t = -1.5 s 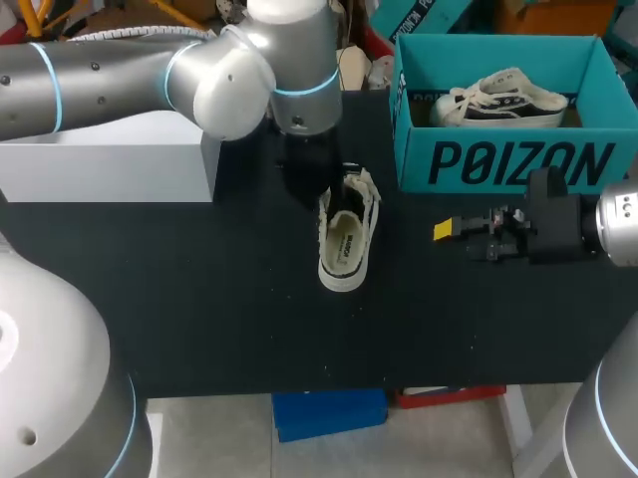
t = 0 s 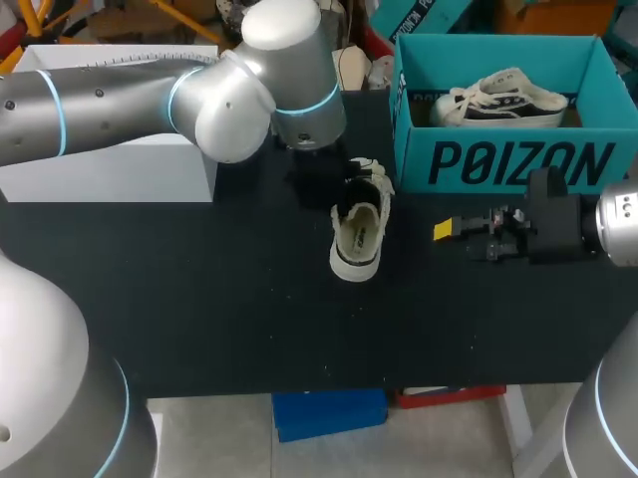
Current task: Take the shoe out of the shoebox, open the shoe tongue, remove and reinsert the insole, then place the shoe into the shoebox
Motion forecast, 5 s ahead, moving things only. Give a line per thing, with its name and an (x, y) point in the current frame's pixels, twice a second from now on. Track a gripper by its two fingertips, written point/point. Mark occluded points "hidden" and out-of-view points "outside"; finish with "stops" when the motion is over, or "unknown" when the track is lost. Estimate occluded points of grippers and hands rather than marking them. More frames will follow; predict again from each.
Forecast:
black and white sneaker: (361, 215) (352, 163) (273, 102) (230, 94) (194, 78) (160, 63) (126, 66) (101, 87) (97, 110) (103, 129) (108, 144)
robot's left gripper: (343, 217)/(341, 217) (333, 163)/(332, 164) (247, 105)/(246, 106) (199, 100)/(198, 102) (181, 92)/(180, 94) (155, 74)/(154, 75) (126, 71)/(126, 73) (101, 100)/(101, 101) (100, 122)/(99, 123) (107, 139)/(106, 141) (112, 135)/(107, 149)

